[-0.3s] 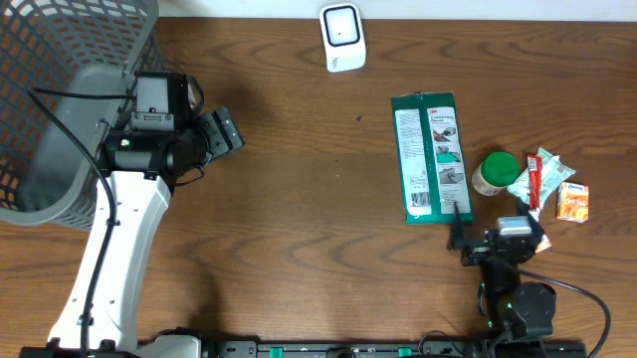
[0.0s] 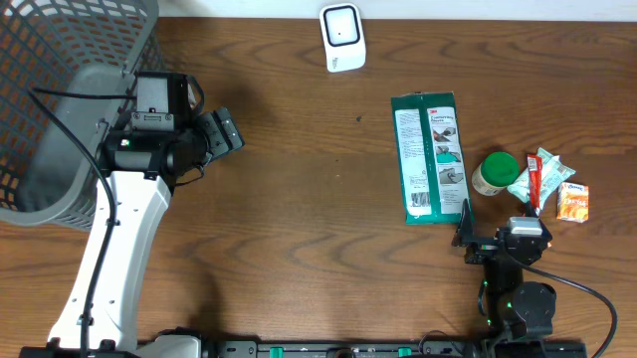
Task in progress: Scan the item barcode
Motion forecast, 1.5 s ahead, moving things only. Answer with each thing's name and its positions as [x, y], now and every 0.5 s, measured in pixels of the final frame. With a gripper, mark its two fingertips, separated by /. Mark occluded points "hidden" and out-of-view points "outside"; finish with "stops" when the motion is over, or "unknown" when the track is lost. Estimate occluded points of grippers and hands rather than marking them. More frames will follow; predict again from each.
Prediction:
robot's left gripper: [192, 150]/[235, 129] [192, 150]/[235, 129] [177, 146]/[222, 125] [56, 230]/[112, 205]

